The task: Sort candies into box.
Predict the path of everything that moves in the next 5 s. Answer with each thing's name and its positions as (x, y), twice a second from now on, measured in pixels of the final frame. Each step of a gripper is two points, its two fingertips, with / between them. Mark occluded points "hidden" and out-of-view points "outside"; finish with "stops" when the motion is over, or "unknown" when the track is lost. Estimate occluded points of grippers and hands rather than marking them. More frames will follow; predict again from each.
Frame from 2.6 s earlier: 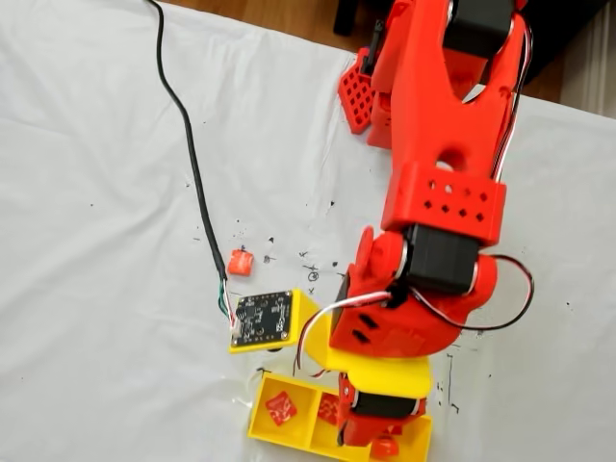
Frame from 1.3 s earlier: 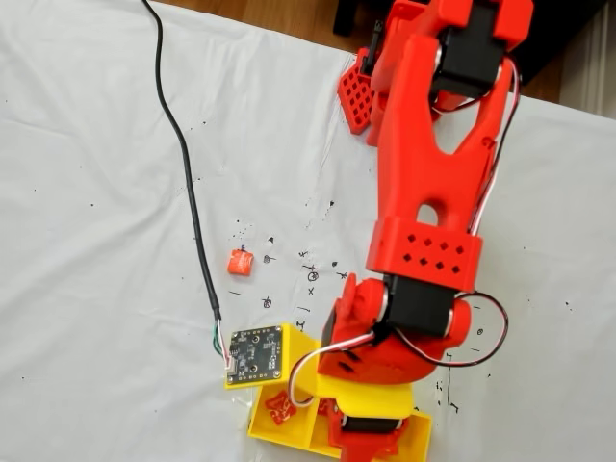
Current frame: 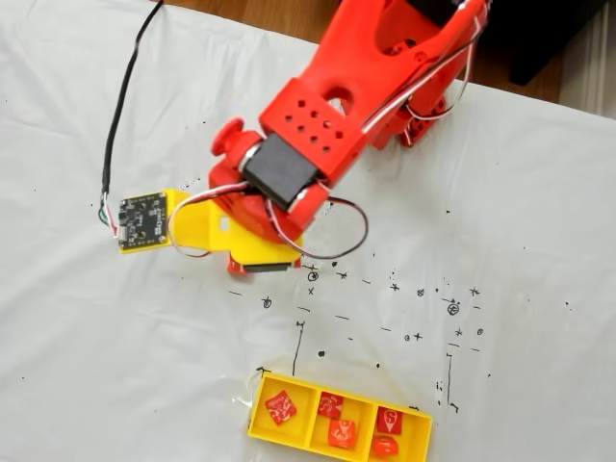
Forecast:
red and yellow robot gripper: (253, 269)/(258, 248) (250, 280)/(250, 242) (248, 293)/(247, 246) (243, 298)/(244, 249) (243, 303)/(244, 251) (241, 303)/(243, 251) (248, 309)/(251, 269) (255, 315)/(259, 287) (261, 356)/(268, 334) (261, 415)/(268, 390) (262, 427)/(269, 402)

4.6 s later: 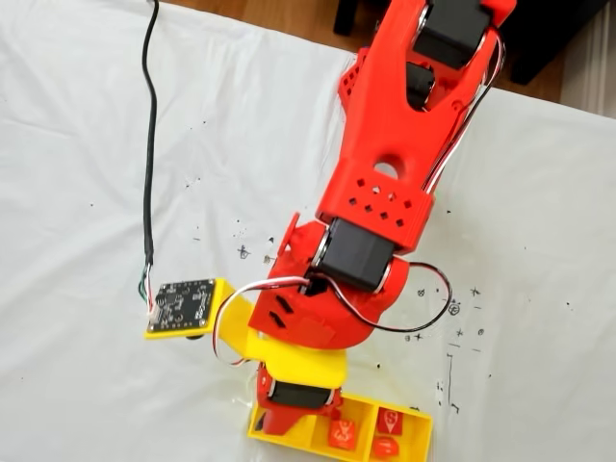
red and yellow robot gripper: (261, 426)/(269, 401) (265, 435)/(270, 402) (274, 460)/(272, 403) (276, 445)/(276, 394) (291, 366)/(294, 350) (343, 281)/(345, 271) (379, 234)/(381, 224) stops

